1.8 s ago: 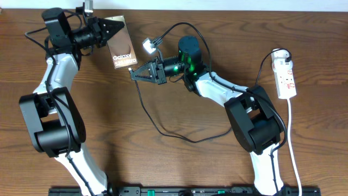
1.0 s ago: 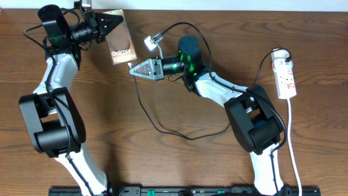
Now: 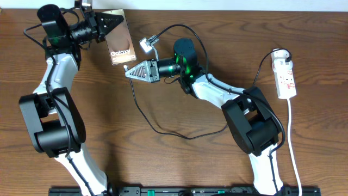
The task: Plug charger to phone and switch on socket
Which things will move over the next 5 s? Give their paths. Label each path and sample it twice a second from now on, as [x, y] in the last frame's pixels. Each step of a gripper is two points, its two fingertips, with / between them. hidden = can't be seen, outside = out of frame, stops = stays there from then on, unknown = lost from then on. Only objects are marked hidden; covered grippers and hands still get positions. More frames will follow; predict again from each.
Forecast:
robot's right gripper: [127, 74]/[127, 74] [128, 73]/[128, 73] [128, 73]/[128, 73] [128, 73]/[128, 73] [129, 73]/[129, 73] [130, 73]/[130, 73] [130, 72]/[130, 72] [129, 70]/[129, 70] [129, 68]/[129, 68] [128, 67]/[128, 67] [127, 57]/[133, 60]

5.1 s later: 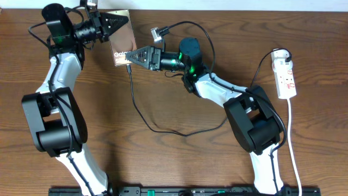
Galaxy smartphone: [122, 38] [105, 42] [100, 57] [111, 75] [119, 83] [122, 89] [126, 94] [129, 96] [133, 96] stops
black charging cable plug: [129, 69] [114, 69] [109, 80] [119, 96] [127, 104] [130, 109] [134, 115] [138, 117] [142, 117] stops
robot's left gripper: [127, 20]/[127, 20] [101, 19]/[101, 18] [99, 46]/[99, 46] [110, 64]/[110, 64] [118, 74]/[118, 74] [121, 82]/[122, 82] [122, 85]/[123, 83] [120, 91]/[126, 86] [116, 100]/[124, 94] [98, 84]/[116, 75] [95, 80]/[114, 71]
robot's right gripper: [128, 56]/[134, 59] [130, 56]/[136, 60] [137, 59]/[145, 65] [139, 65]/[149, 69] [139, 67]/[150, 71] [139, 67]/[150, 71] [139, 67]/[150, 72] [140, 68]/[150, 72] [140, 68]/[150, 72] [149, 80]/[165, 86] [208, 41]/[233, 48]

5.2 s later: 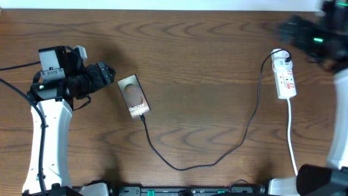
robot's left gripper: [95, 80]/[114, 71] [95, 81]/[115, 70] [96, 83]/[116, 72] [96, 85]/[116, 74] [96, 85]/[116, 74] [96, 86]/[116, 75] [96, 86]/[116, 75] [97, 87]/[117, 76] [97, 91]/[117, 79] [97, 91]/[117, 79] [98, 94]/[118, 82]
robot's right gripper: [280, 30]/[305, 44] [303, 61]/[322, 72] [278, 63]/[295, 69] [277, 62]/[295, 68] [274, 66]/[291, 73] [273, 64]/[289, 71] [273, 62]/[288, 70] [270, 61]/[288, 71] [282, 68]/[303, 82] [306, 56]/[333, 75] [306, 56]/[333, 75]

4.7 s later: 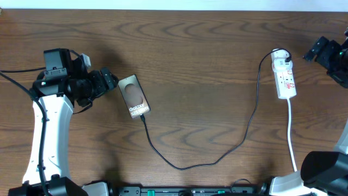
robot's left gripper: [97, 91]/[118, 79] [100, 84]/[121, 75] [93, 85]/[120, 85] [86, 107]/[112, 104] [90, 114]/[115, 110] stops
robot's right gripper: [306, 56]/[333, 75] [306, 56]/[333, 75] [306, 56]/[333, 75] [306, 56]/[333, 75] [306, 56]/[333, 75] [306, 56]/[333, 75] [306, 56]/[333, 75] [307, 55]/[333, 74] [277, 45]/[305, 55] [262, 95]/[292, 98] [255, 113]/[282, 116]

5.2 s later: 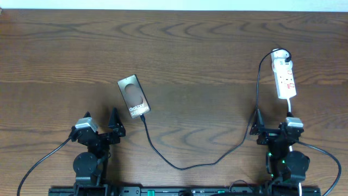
robot's right gripper: [258, 111]/[287, 113] [257, 110]/[287, 112] [254, 112]/[285, 110] [251, 112]/[281, 110] [251, 112]/[281, 110] [256, 110]/[286, 112] stops

